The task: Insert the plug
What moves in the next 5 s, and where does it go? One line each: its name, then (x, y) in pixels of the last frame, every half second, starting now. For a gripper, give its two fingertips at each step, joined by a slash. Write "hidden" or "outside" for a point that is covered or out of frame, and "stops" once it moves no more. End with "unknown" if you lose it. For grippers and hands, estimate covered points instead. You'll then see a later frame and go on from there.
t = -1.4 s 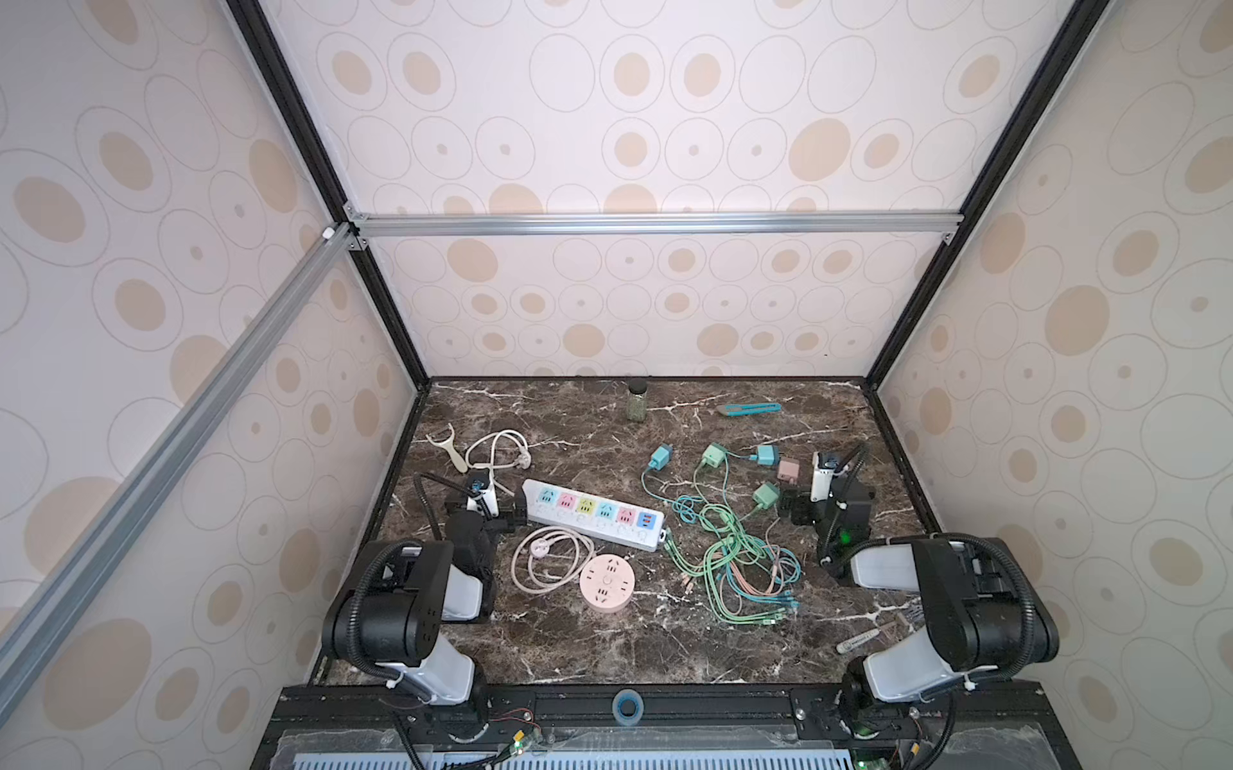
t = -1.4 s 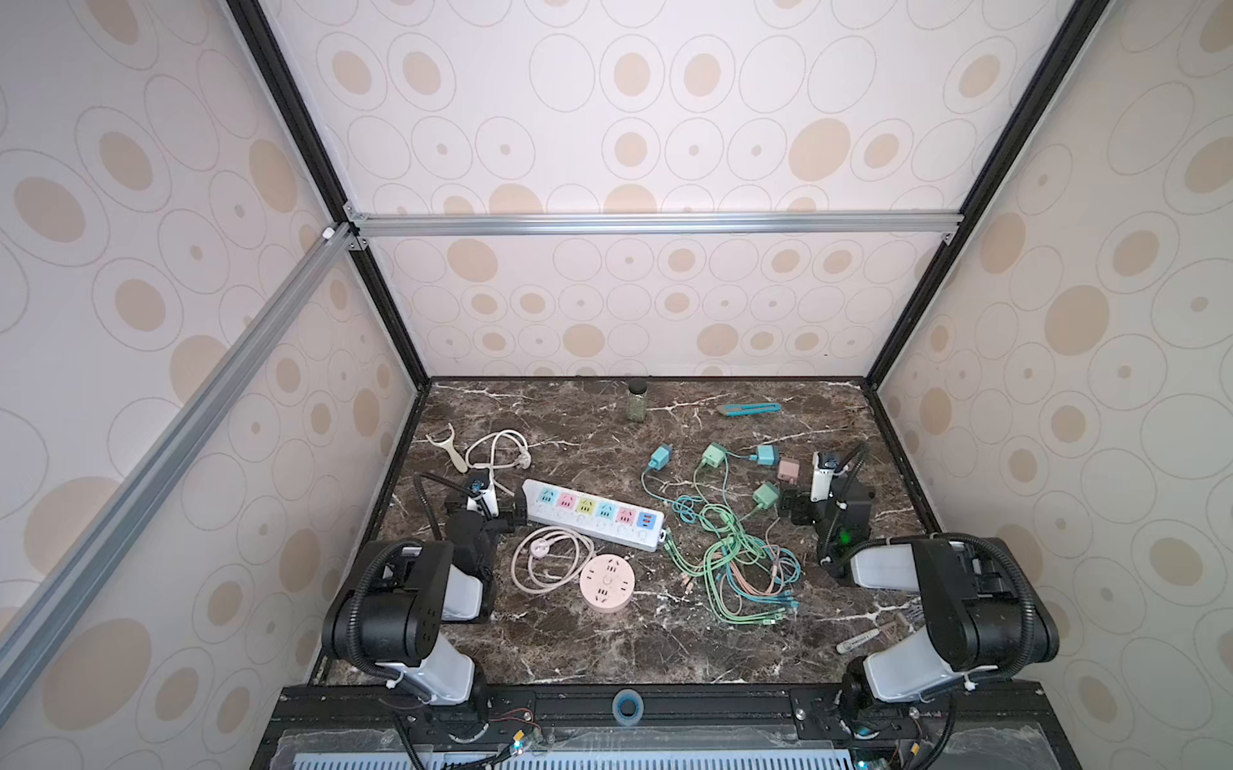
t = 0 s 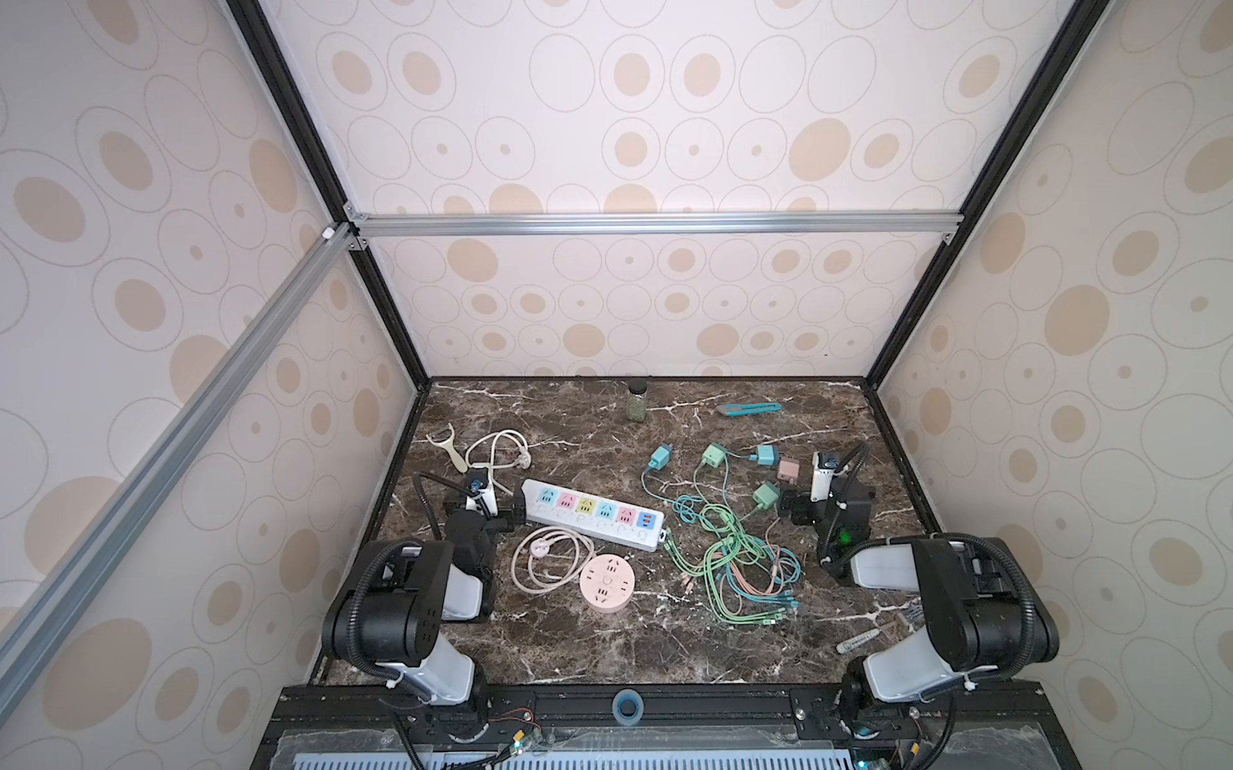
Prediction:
green charger plug: (765, 495) (765, 495) (765, 495) (765, 495) (765, 495) hidden hidden hidden hidden hidden (705, 472)
robot's left gripper: (470, 481)/(518, 480) (463, 462)/(512, 457) (482, 453)/(531, 448) (506, 478)/(553, 476) (505, 485)/(552, 483) (507, 485)/(554, 483) (508, 486)/(555, 484) (509, 486)/(556, 484) (509, 486)/(556, 484) (512, 488)/(559, 486) (543, 487)/(583, 489)
robot's right gripper: (782, 484)/(827, 484) (792, 464)/(838, 467) (797, 470)/(840, 478) (776, 491)/(810, 501) (753, 498)/(783, 509) (749, 496)/(775, 509) (749, 487)/(773, 499) (746, 489)/(771, 498) (748, 490)/(768, 496) (744, 489)/(762, 491) (718, 475)/(734, 469)

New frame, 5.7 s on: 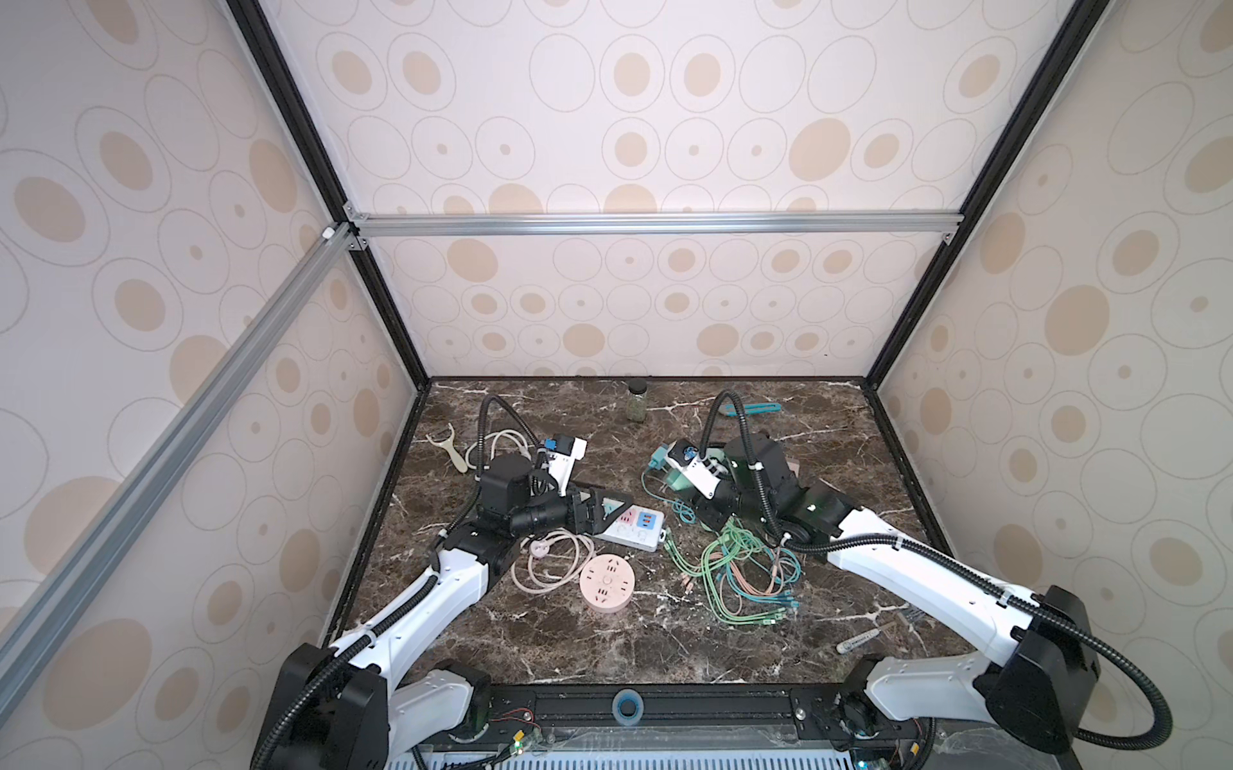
green charger plug: (678, 477) (659, 486) (649, 493) (650, 496) (653, 490) (651, 468) (647, 464) (640, 464) (636, 475) stops
robot's left gripper: (608, 493)/(631, 500) (630, 494)/(646, 502) (641, 499)/(650, 505) (644, 500)/(648, 502) (642, 493)/(647, 495) (639, 469)/(644, 472) (635, 465)/(637, 469) (630, 468)/(631, 474) (627, 479)/(626, 487) stops
robot's right gripper: (676, 491)/(688, 473) (658, 507)/(668, 487) (649, 511)/(657, 489) (647, 511)/(655, 490) (658, 507)/(677, 475) (671, 526)/(685, 497) (660, 504)/(667, 480) (651, 497)/(654, 474) (644, 487)/(646, 469) (639, 482)/(639, 467) (635, 487)/(633, 474)

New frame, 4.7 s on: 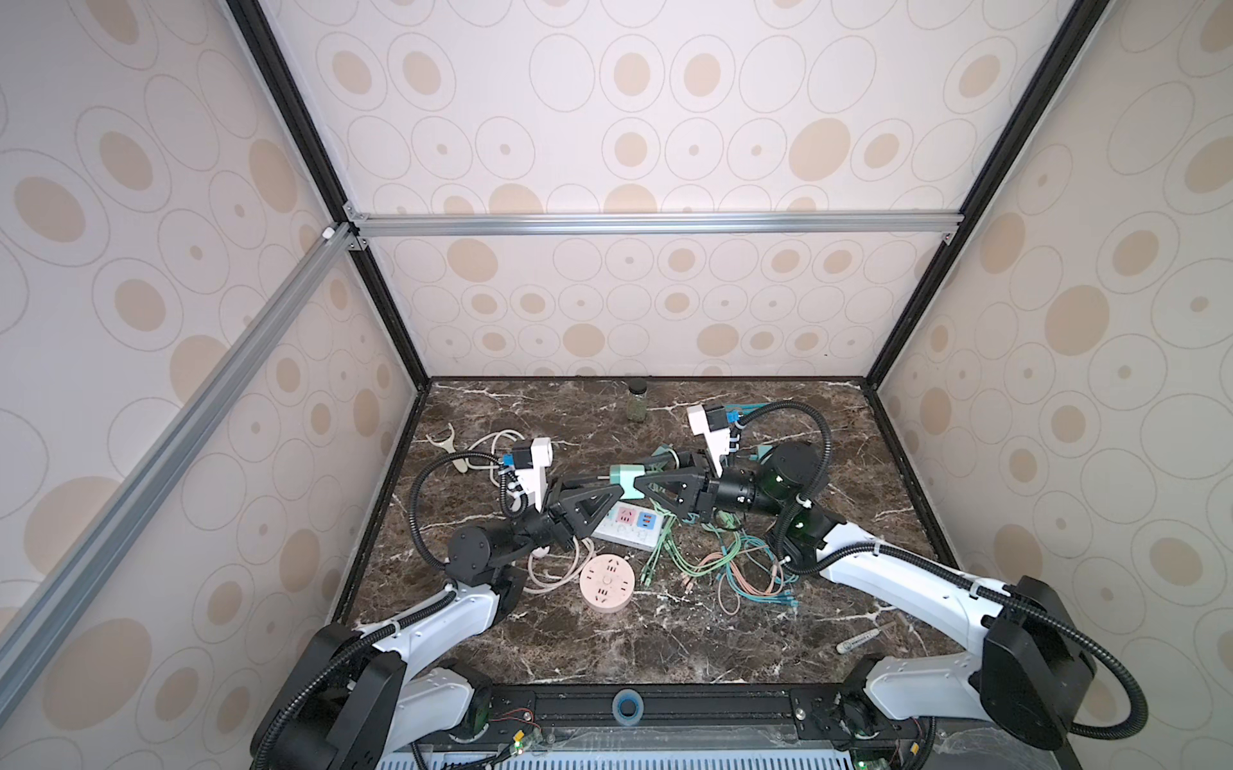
green charger plug: (628, 481) (627, 480) (626, 481) (628, 480) (639, 454) (637, 407) (621, 412) (598, 455) (583, 465) (576, 469) (574, 476)
robot's left gripper: (622, 482)/(621, 490) (621, 482)/(620, 490) (620, 482)/(619, 490) (612, 475)/(617, 495) (558, 481)/(582, 479) (525, 504)/(553, 491) (512, 515)/(542, 499) (501, 504)/(530, 489) (506, 509)/(527, 497) (509, 506)/(525, 498) (526, 498)/(535, 494)
robot's right gripper: (637, 483)/(635, 469) (633, 488)/(631, 476) (631, 487)/(630, 479) (635, 488)/(636, 481) (644, 459)/(648, 452) (650, 391)/(656, 383) (623, 417)/(629, 411) (595, 465)/(601, 458) (585, 468)/(590, 460) (576, 472)/(580, 465) (566, 482)/(570, 474)

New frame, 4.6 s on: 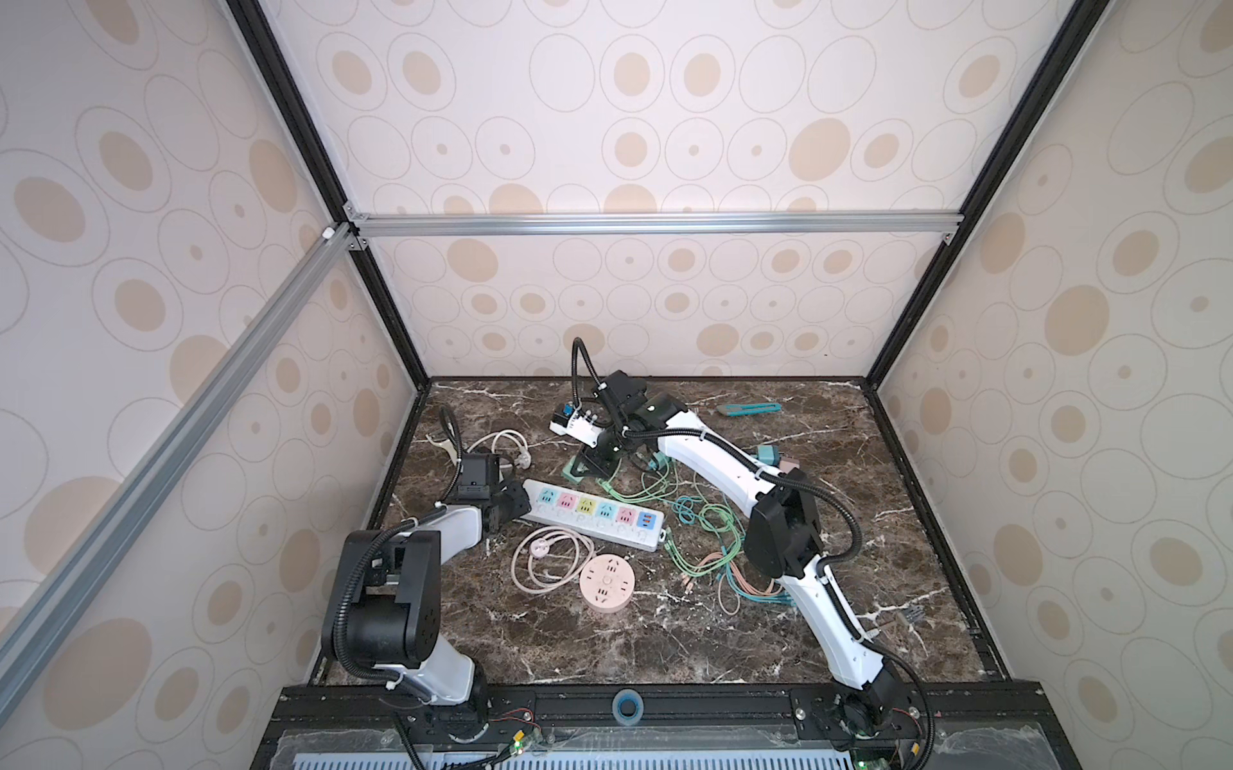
robot's left gripper: (512, 503)/(526, 495) (529, 498)/(538, 494) (540, 500)/(549, 496) stops

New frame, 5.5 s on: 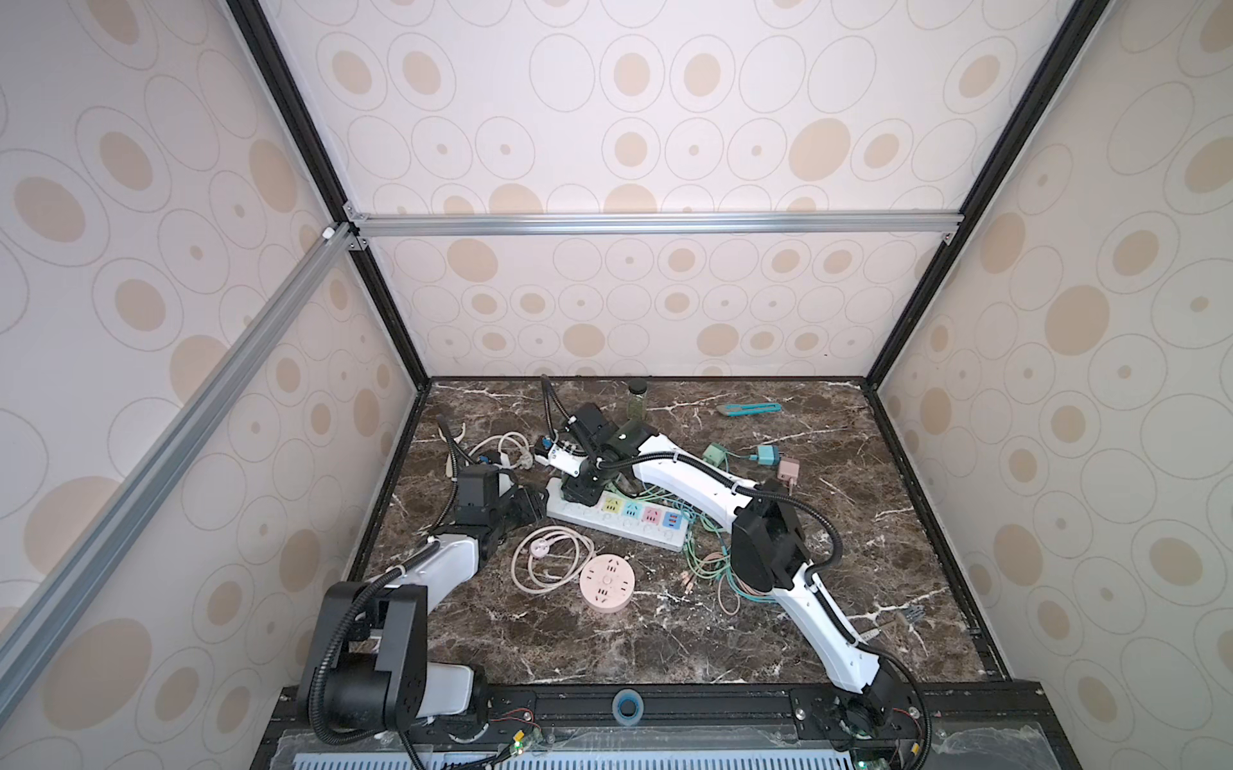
robot's right gripper: (567, 498)/(575, 482) (579, 500)/(590, 481) (608, 521)/(620, 502) (687, 474)/(706, 466) (767, 465)/(795, 467) (769, 476)/(795, 481) (775, 467)/(803, 474) (776, 470)/(801, 476) (775, 473)/(795, 479) (778, 475)/(794, 479) (760, 446)/(777, 445)

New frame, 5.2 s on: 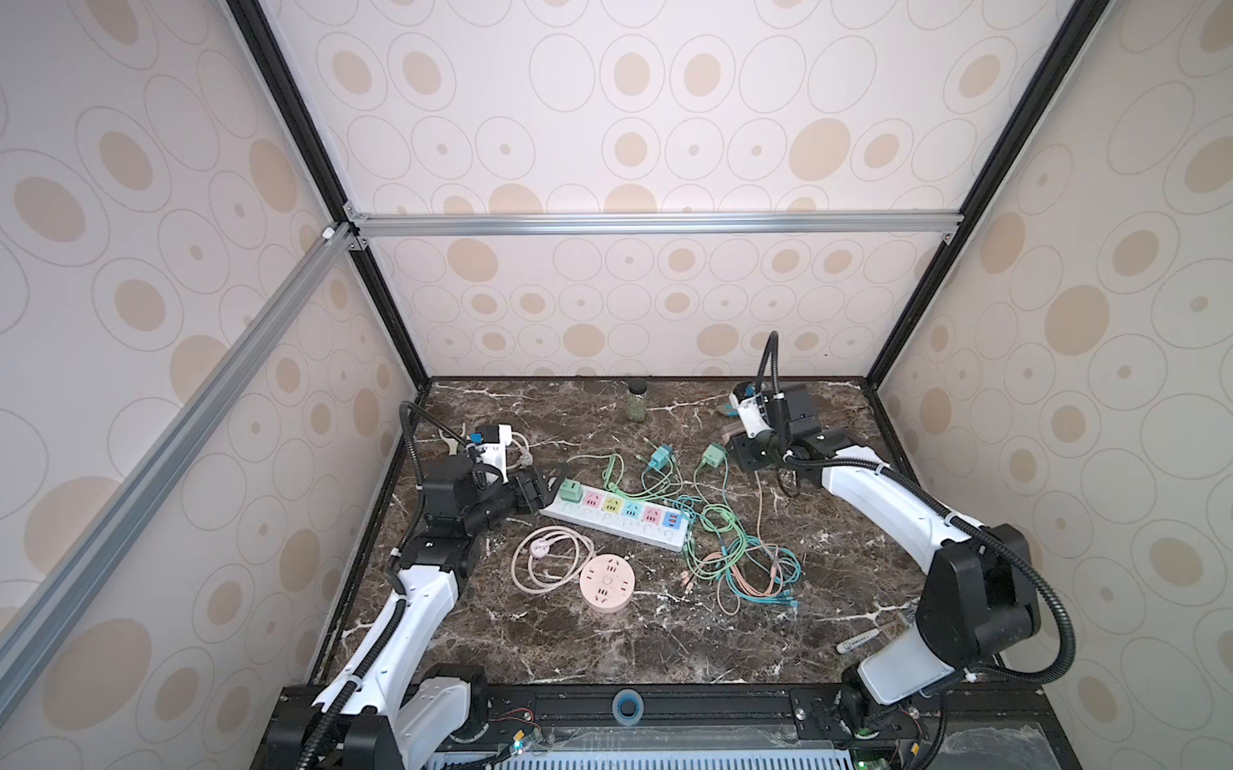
pink charger plug: hidden (684, 454) (650, 465) (631, 472) (626, 474) (626, 475) (627, 473) (633, 458) (637, 447) stops
robot's left gripper: (545, 473)/(567, 468) (599, 477)/(616, 478) (621, 480)/(638, 483) (629, 479)/(642, 481) (632, 480)/(642, 482) (629, 479)/(637, 480) (629, 478)/(635, 479) (626, 465)/(632, 466) (627, 436)/(633, 438) stops
robot's right gripper: (730, 446)/(746, 440) (682, 467)/(694, 452) (651, 482)/(660, 463) (631, 495)/(639, 474) (632, 488)/(640, 468) (633, 490)/(641, 470) (634, 490)/(642, 470) (670, 478)/(690, 452) (652, 487)/(661, 470) (645, 468)/(646, 451) (644, 457)/(644, 441)

